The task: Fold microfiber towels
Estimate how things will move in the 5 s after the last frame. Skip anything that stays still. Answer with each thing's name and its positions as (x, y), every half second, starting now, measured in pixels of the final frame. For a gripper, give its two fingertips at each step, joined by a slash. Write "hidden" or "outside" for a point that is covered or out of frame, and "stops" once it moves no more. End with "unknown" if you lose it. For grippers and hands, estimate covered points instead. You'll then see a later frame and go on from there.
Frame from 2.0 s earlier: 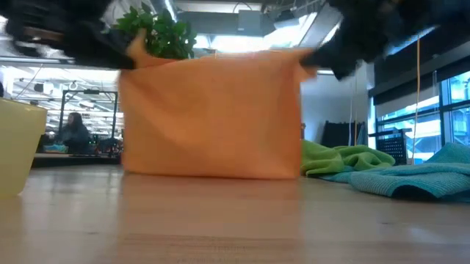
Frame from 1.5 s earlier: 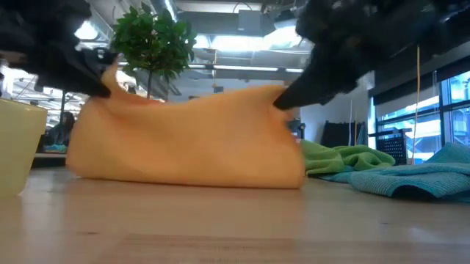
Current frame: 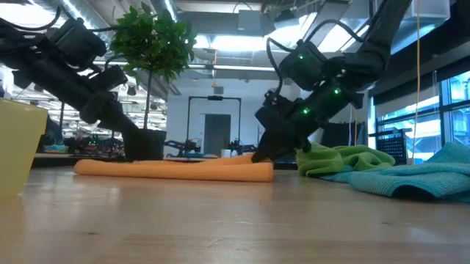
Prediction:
orange microfiber towel: (176, 169) (175, 170) (175, 170) (175, 170) (173, 171) (165, 170) (157, 168) (152, 167) stops
robot's left gripper: (141, 133)/(141, 134) (134, 140)/(135, 141) (141, 142)/(144, 140) (159, 154)/(160, 153) (147, 166)/(146, 169) (146, 162)/(146, 162) (143, 150)/(143, 151) (132, 152)/(132, 154) (143, 138)/(142, 138) (108, 164)/(103, 165) (106, 162)/(97, 161)
robot's right gripper: (252, 160)/(256, 161) (250, 136)/(258, 138) (246, 130)/(254, 133) (244, 128)/(252, 130) (243, 128)/(250, 131) (243, 128)/(250, 131) (244, 130)/(251, 132) (240, 148)/(246, 150) (231, 142)/(233, 146) (232, 145)/(235, 149) (234, 148)/(234, 149)

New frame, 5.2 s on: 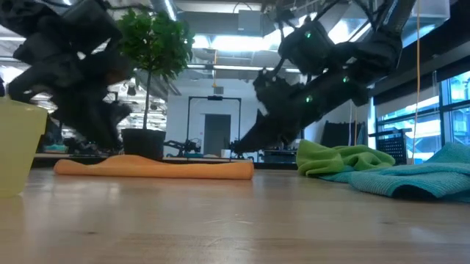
orange microfiber towel: (153, 169) (149, 169) (158, 173) (162, 174) (165, 174) (169, 175) (169, 175) (167, 175) (168, 174) (169, 173) (174, 165)
robot's left gripper: (121, 148)/(113, 147) (133, 128)/(127, 128) (133, 134)/(130, 136) (138, 137)/(133, 137) (146, 148)/(143, 147) (154, 153)/(151, 152) (153, 153)/(150, 153) (150, 164)/(146, 165) (149, 165)/(148, 165) (149, 156)/(149, 156) (143, 135)/(143, 135)
robot's right gripper: (235, 152)/(235, 152) (231, 187)/(231, 187) (252, 196)/(252, 196) (250, 154)/(251, 156) (250, 159)/(252, 161) (266, 171)/(268, 173) (284, 160)/(286, 164) (276, 176)/(279, 178) (278, 176)/(279, 176) (278, 171)/(278, 171) (268, 146)/(269, 146)

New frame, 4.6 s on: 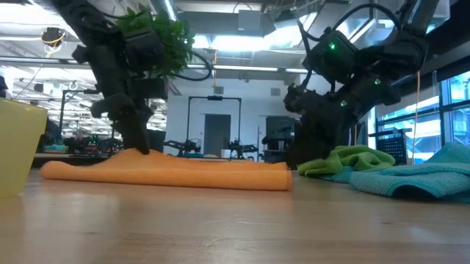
orange microfiber towel: (169, 172) (175, 163) (173, 161) (171, 168) (170, 170) (166, 172) stops
robot's left gripper: (147, 153)/(147, 153) (138, 139)/(138, 139) (136, 140)/(136, 140) (139, 152)/(138, 153) (143, 149)/(143, 152) (155, 134)/(154, 133) (175, 102)/(172, 99) (161, 119)/(158, 118) (150, 131)/(150, 131) (120, 161)/(120, 161) (110, 170)/(110, 170)
robot's right gripper: (276, 167)/(276, 167) (268, 146)/(268, 147) (262, 137)/(262, 137) (264, 162)/(264, 162) (252, 152)/(256, 153) (249, 120)/(252, 123) (238, 97)/(241, 100) (243, 113)/(246, 116) (255, 134)/(255, 135) (250, 154)/(250, 154) (259, 176)/(259, 176)

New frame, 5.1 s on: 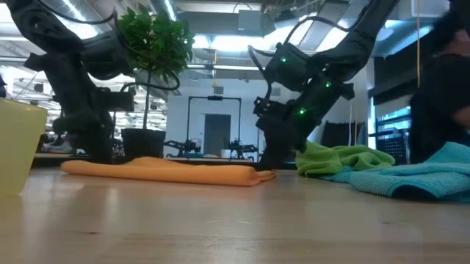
orange microfiber towel: (168, 172) (182, 175) (188, 177) (188, 177) (188, 177) (188, 177) (188, 177) (188, 177) (191, 177) (207, 176) (231, 175)
robot's left gripper: (112, 169)/(112, 169) (143, 152)/(143, 152) (133, 151)/(133, 151) (107, 159)/(107, 159) (109, 164)/(109, 164) (114, 159)/(114, 159) (116, 155)/(116, 155) (108, 164)/(108, 164) (109, 170)/(109, 170) (128, 162)/(128, 162) (148, 147)/(148, 147)
robot's right gripper: (260, 178)/(261, 178) (264, 184)/(265, 184) (242, 135)/(242, 135) (211, 146)/(211, 146) (222, 167)/(222, 167) (224, 162)/(224, 162) (204, 141)/(204, 141) (206, 172)/(207, 172) (214, 176)/(214, 176) (228, 176)/(228, 176) (240, 157)/(240, 157)

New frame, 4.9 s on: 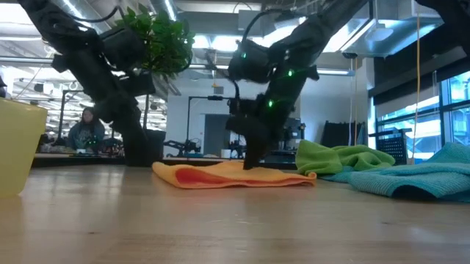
yellow plastic container: (19, 146) (19, 146) (24, 146) (41, 148) (30, 147) stops
robot's left gripper: (148, 148)/(148, 148) (165, 96)/(165, 96) (179, 116)/(166, 117) (190, 155)/(172, 165) (166, 114)/(144, 120) (214, 63)/(204, 64) (219, 110)/(213, 111) (203, 130)/(190, 131) (196, 142)/(180, 146) (196, 171)/(167, 183) (173, 169)/(140, 181)
robot's right gripper: (245, 168)/(245, 168) (230, 128)/(230, 128) (241, 98)/(241, 98) (257, 103)/(257, 103) (255, 99)/(255, 100) (255, 98)/(255, 98) (252, 91)/(252, 92) stops

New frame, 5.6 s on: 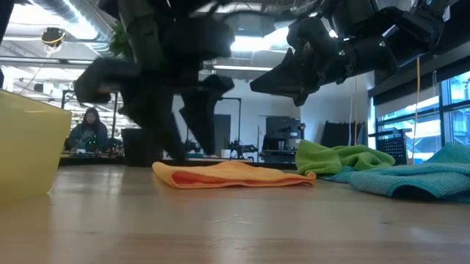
orange microfiber towel: (231, 175) (231, 175) (231, 175) (231, 175) (230, 175) (229, 175) (229, 175) (229, 175) (232, 175) (237, 175) (241, 175)
yellow plastic container: (31, 147) (21, 146) stops
robot's left gripper: (207, 154)/(180, 162) (197, 164)/(163, 174) (191, 165)/(158, 175) (213, 135)/(187, 144) (198, 165)/(173, 176) (184, 164)/(156, 174) (192, 174)/(166, 187) (191, 174)/(169, 185) (198, 175)/(198, 176) (211, 170)/(211, 170) (220, 164)/(220, 164)
robot's right gripper: (251, 86)/(251, 87) (251, 86)/(251, 87) (251, 86)/(251, 87) (251, 86)/(251, 87) (251, 85)/(251, 86) (251, 85)/(251, 86) (251, 85)/(251, 86) (251, 84)/(251, 85) (264, 83)/(260, 85) (284, 91)/(265, 99) (292, 96)/(271, 103)

